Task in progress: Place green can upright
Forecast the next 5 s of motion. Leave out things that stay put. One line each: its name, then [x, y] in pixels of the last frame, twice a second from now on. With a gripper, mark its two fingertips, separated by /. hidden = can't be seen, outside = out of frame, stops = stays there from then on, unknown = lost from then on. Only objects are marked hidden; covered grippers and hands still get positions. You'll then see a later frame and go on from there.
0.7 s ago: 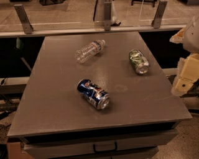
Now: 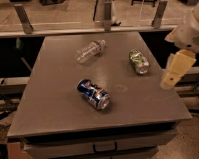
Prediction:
green can: [139, 61] [139, 61] [139, 61] [140, 61] [141, 61] [141, 61] [139, 59] [135, 56] [129, 51] [126, 49] [132, 49]
robot gripper: [165, 87]/[166, 39] [140, 74]/[152, 38] [127, 68]/[146, 41] [121, 65]/[143, 45] [120, 64]/[144, 49] [122, 63]/[145, 52] [124, 59]/[140, 50] [123, 53]/[134, 45] [115, 46]/[124, 38] [113, 43]/[118, 34] [121, 44]/[120, 34]

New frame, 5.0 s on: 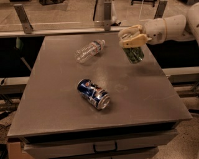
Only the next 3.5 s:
green can: [132, 49] [137, 53] [143, 57] [145, 58] stops
robot gripper: [121, 44]/[120, 34] [130, 50]/[128, 39] [138, 55]/[135, 43] [141, 55]/[139, 43] [146, 60]/[140, 41] [150, 66]/[141, 39] outside outside

